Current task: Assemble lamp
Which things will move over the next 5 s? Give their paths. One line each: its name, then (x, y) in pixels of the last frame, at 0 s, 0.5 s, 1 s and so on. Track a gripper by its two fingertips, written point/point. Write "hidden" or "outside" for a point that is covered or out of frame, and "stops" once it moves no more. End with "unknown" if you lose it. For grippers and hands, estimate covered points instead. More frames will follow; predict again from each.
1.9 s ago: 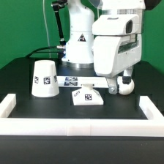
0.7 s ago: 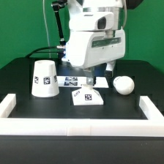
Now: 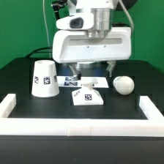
white lamp base: (88, 93) (88, 93) (88, 93) (88, 93) (88, 93) (88, 93) (87, 92) (88, 93) (100, 98) (113, 104) (123, 108)
gripper: (80, 80)/(105, 77) (72, 78)/(96, 76) (73, 76)/(98, 76) (74, 77)/(98, 76) (74, 81)/(98, 80) (75, 86)/(98, 84) (77, 86)/(95, 85) (77, 86)/(95, 85) (92, 91)/(110, 90) (105, 97)/(125, 96) (116, 102)/(138, 101)

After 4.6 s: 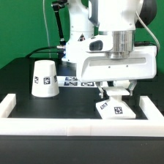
white lamp base: (116, 105) (124, 109) (133, 112) stops
gripper: (107, 98)/(127, 97) (118, 103)/(140, 102) (124, 107)/(147, 106) (121, 107)/(150, 106) (117, 90)/(143, 88) (115, 77)/(139, 75) (116, 77)/(139, 75) (117, 78)/(138, 76) (116, 77)/(137, 75) (115, 77)/(136, 74) (114, 78)/(135, 76)

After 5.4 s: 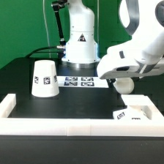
white light bulb: (124, 85) (124, 85) (123, 85) (123, 82) (122, 66) (121, 64) (120, 62) (120, 62) (121, 62) (122, 61) (126, 60)
gripper: (114, 81)/(135, 79) (113, 87)/(134, 85) (113, 90)/(133, 88) (114, 89)/(131, 87) (112, 70)/(131, 68) (112, 71)/(131, 69) (109, 66)/(130, 63) (107, 70)/(128, 67) (108, 63)/(131, 62) (111, 62)/(133, 61) (116, 57)/(139, 57)

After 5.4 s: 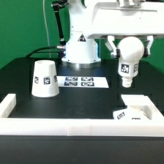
white lamp base: (133, 112) (133, 112) (133, 112) (132, 112) (131, 112) stops
white light bulb: (130, 58) (135, 62) (140, 69) (138, 73) (136, 77) (134, 80) stops
gripper: (120, 57)/(144, 56) (125, 60)/(147, 60) (130, 67)/(152, 66) (129, 72)/(151, 71) (127, 78)/(148, 77) (125, 78)/(146, 78) (124, 77)/(146, 77) (123, 68)/(149, 69) (120, 63)/(147, 64) (123, 70)/(149, 68) (123, 75)/(148, 71)

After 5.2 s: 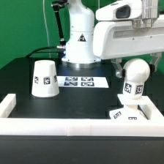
white lamp base: (130, 112) (130, 112) (132, 112) (133, 111) (134, 112) (134, 111) (134, 111) (133, 112) stops
white light bulb: (135, 81) (135, 81) (136, 81) (137, 80) (137, 80) (140, 79) (140, 80) (136, 81) (135, 81) stops
gripper: (124, 76)/(149, 72) (124, 78)/(145, 74) (124, 77)/(147, 74) (124, 76)/(150, 75) (126, 75)/(150, 76) (135, 72)/(152, 76) (137, 74)/(148, 79) (140, 73)/(151, 78) (131, 74)/(153, 76) (126, 76)/(154, 75) (124, 77)/(154, 73)

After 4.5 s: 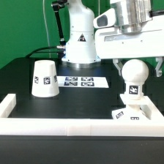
gripper: (126, 76)/(154, 75) (124, 77)/(154, 73) (125, 78)/(150, 73) (133, 80)/(145, 75) (141, 82)/(139, 76) (140, 82)/(134, 77) (138, 82)/(134, 77) (131, 81)/(140, 78) (126, 80)/(146, 79) (123, 79)/(147, 79) (122, 80)/(148, 81)

